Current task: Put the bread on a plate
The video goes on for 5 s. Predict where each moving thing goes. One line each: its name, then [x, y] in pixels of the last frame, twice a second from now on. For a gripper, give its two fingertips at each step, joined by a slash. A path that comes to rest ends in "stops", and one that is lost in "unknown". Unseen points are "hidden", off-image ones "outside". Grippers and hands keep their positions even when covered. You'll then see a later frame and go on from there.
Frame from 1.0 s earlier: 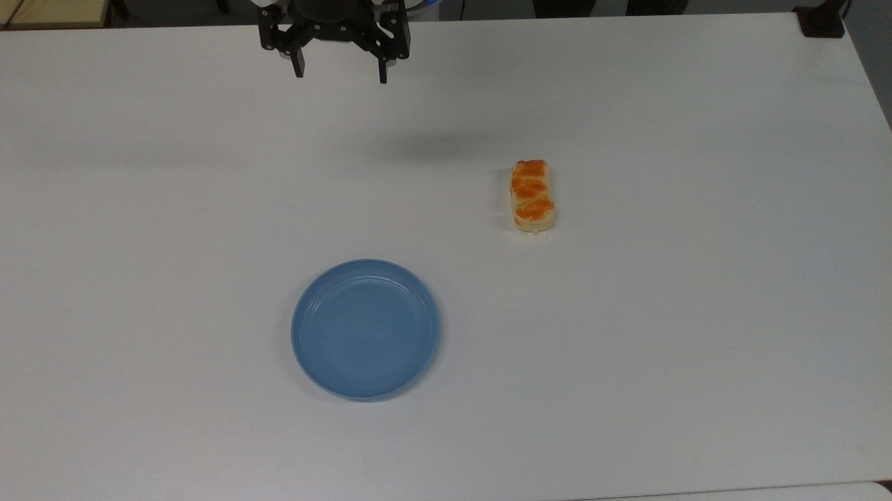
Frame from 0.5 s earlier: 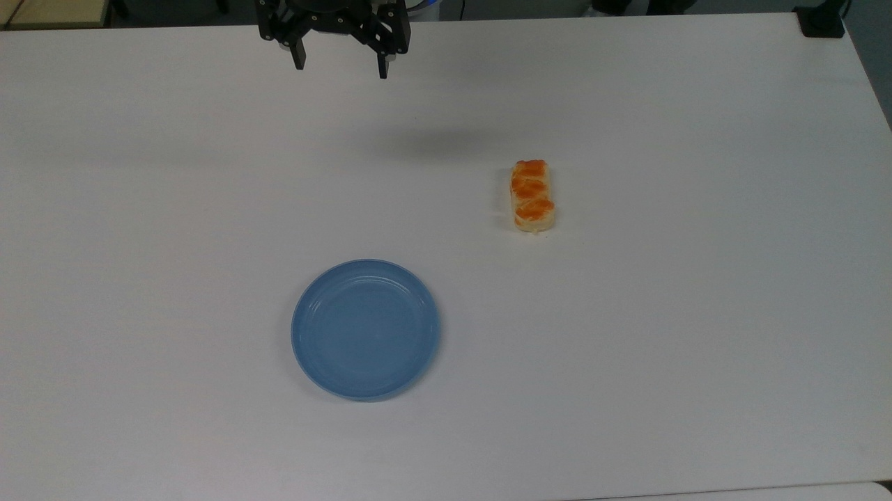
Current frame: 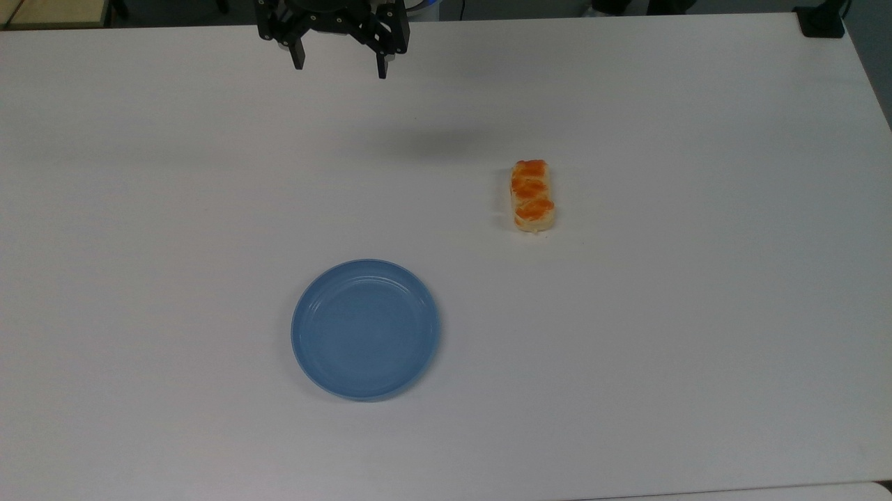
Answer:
golden bread: [532, 196] [532, 196] [532, 196] [532, 196] [532, 196] [532, 196] [538, 197] [543, 198] [516, 188] [420, 214] [359, 266]
gripper: [304, 67]/[378, 74] [341, 80]/[415, 83] [450, 137]/[519, 136] [510, 169]/[573, 166] [516, 181]/[573, 177] [510, 186]/[566, 182] [516, 198]/[559, 195] [530, 199]/[555, 198] [505, 184]/[533, 183] [400, 208]/[429, 207] [344, 256]/[375, 258]

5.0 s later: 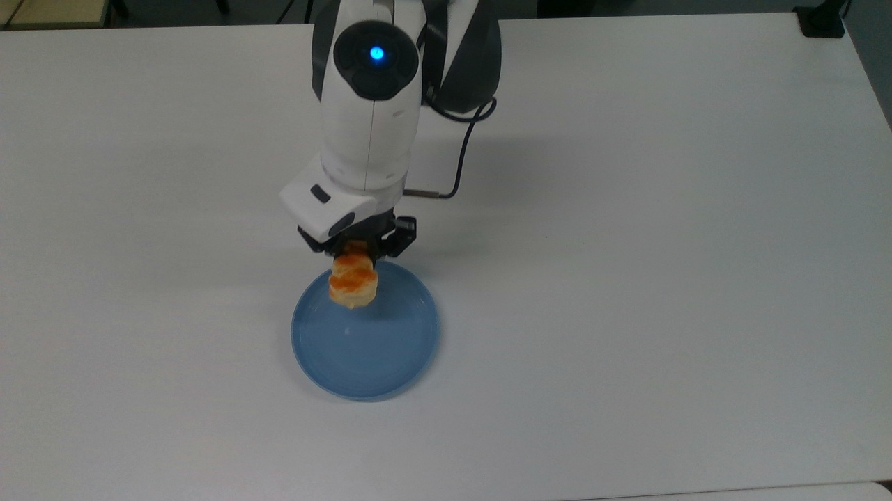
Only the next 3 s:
golden bread: [355, 269] [352, 310] [357, 325] stops
gripper: [343, 260]/[373, 262] [335, 306]/[367, 310] [339, 311]/[385, 319] [336, 306]/[401, 317] [308, 192]/[380, 207] [287, 70]/[361, 84] [299, 39]/[374, 50]

